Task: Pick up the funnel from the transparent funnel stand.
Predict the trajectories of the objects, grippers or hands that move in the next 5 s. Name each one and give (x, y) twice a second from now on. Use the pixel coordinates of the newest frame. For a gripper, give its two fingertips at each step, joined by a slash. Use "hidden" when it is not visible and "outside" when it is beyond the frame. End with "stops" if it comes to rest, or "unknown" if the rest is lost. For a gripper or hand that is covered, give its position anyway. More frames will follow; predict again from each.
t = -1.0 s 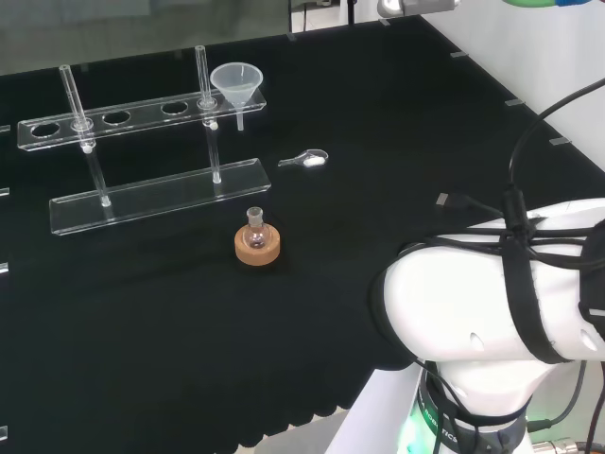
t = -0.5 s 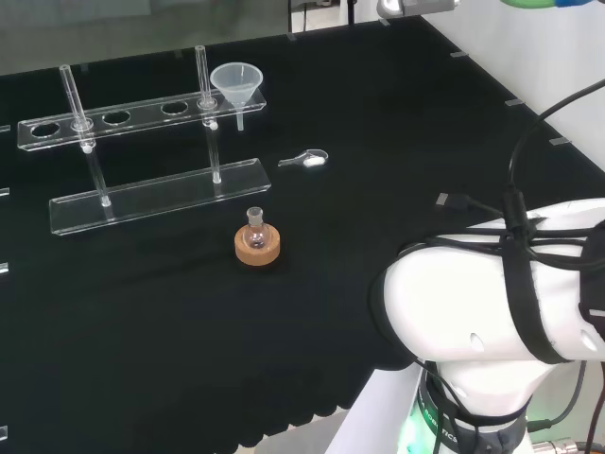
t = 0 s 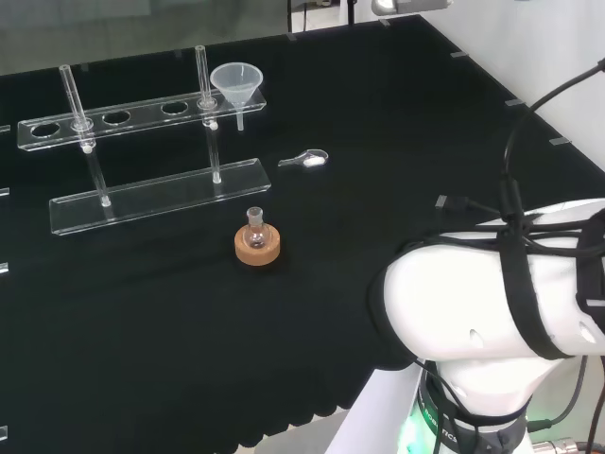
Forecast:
robot gripper: outside outside outside (231, 18)/(255, 0) (223, 32)/(243, 2) (216, 60)/(229, 12) (217, 86)/(222, 30) (222, 99)/(221, 45) (225, 104)/(221, 52) (233, 113)/(227, 64) (237, 111)/(233, 79)

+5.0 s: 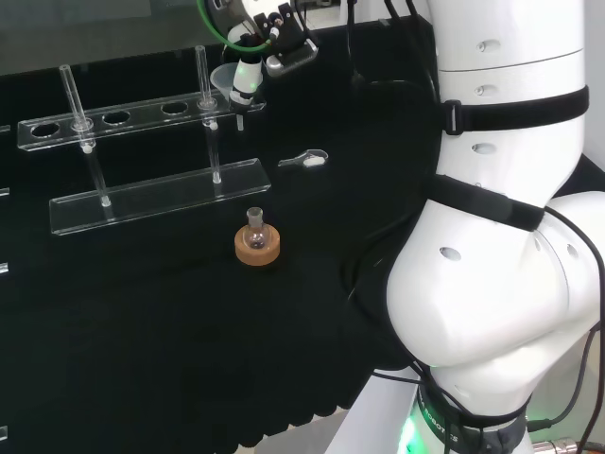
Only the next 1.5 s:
translucent plastic funnel: (237, 86) (237, 85) (234, 66) (234, 34)
robot gripper: (237, 111)/(233, 79) (237, 109)/(233, 85) (233, 95)/(231, 71) (232, 62)/(231, 40)

